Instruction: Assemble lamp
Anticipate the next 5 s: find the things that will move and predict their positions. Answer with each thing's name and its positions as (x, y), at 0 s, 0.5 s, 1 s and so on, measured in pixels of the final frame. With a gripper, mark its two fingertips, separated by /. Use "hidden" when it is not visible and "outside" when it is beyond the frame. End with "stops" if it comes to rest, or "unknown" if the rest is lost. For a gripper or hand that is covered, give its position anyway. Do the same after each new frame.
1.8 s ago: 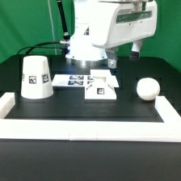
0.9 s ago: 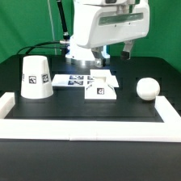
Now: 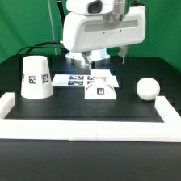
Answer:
white lamp base: (100, 86) (100, 86) (100, 86) (100, 86) (100, 86) (100, 86) (101, 86) (101, 85) (102, 85) (112, 97) (128, 108)
gripper: (89, 68)/(114, 64) (83, 69)/(109, 67) (80, 69)/(107, 67) (81, 69)/(107, 69) (86, 70)/(112, 70) (87, 74)/(113, 74) (87, 77)/(113, 76) (90, 77)/(109, 76) (92, 76)/(112, 75) (102, 87)/(124, 86) (117, 98)/(141, 96)

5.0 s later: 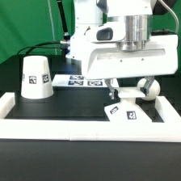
white lamp base: (128, 108) (137, 110) (145, 113) stops
gripper: (117, 98)/(141, 96) (123, 100)/(147, 98) (135, 104)/(160, 102) (133, 104)/(163, 102) (128, 86)/(160, 84) (128, 86)/(160, 84) (132, 84)/(163, 83) (132, 85)/(163, 84) (135, 85)/(164, 83) (135, 82)/(163, 82) (135, 81)/(162, 81)

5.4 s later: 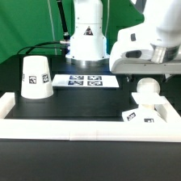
white lamp bulb: (148, 89) (148, 89) (148, 89) (148, 89) (146, 89) (145, 79) (145, 55) (145, 58) (145, 56) (144, 55) (140, 54)
gripper: (133, 81)/(161, 81) (135, 85)/(162, 85) (134, 88)/(160, 89) (132, 92)/(158, 92) (134, 92)/(155, 93) (131, 82)/(153, 80) (132, 61)/(155, 60) (131, 67)/(155, 65) (135, 54)/(161, 51) (128, 57)/(154, 55) (127, 53)/(153, 52)

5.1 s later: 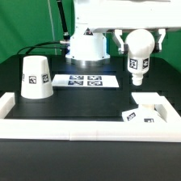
white lamp bulb: (139, 54) (142, 56) (144, 59) (146, 62) (148, 65) (151, 68) (149, 72) (147, 75) stops
gripper: (127, 53)/(153, 52) (132, 53)/(158, 53) (131, 58)/(157, 57) (134, 58)/(160, 58) (135, 63)/(162, 63) (138, 65)/(164, 65) (137, 73)/(162, 72) (135, 72)/(161, 72) (132, 72)/(163, 72) (131, 60)/(163, 60) (132, 65)/(163, 63)

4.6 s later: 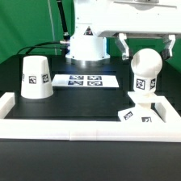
white lamp bulb: (146, 74) (146, 74) (146, 74) (146, 74) (146, 74) (146, 74) (148, 74) (149, 75) (153, 75) (151, 75) (150, 75)
gripper: (131, 58)/(163, 59) (134, 65)/(165, 62) (136, 68)/(167, 63) (134, 72)/(164, 66) (135, 70)/(160, 65) (134, 71)/(160, 66) (135, 69)/(165, 69) (138, 69)/(166, 72) (143, 68)/(168, 73) (138, 68)/(172, 72) (135, 71)/(171, 71)

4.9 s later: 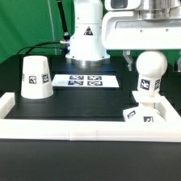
gripper: (136, 70)/(173, 71) (135, 73)/(167, 70) (137, 73)/(163, 68) (136, 73)/(163, 68) (138, 73)/(162, 69) (136, 71)/(165, 71) (135, 71)/(163, 74) (137, 69)/(160, 76) (135, 69)/(164, 76) (134, 70)/(168, 74) (136, 73)/(171, 71)

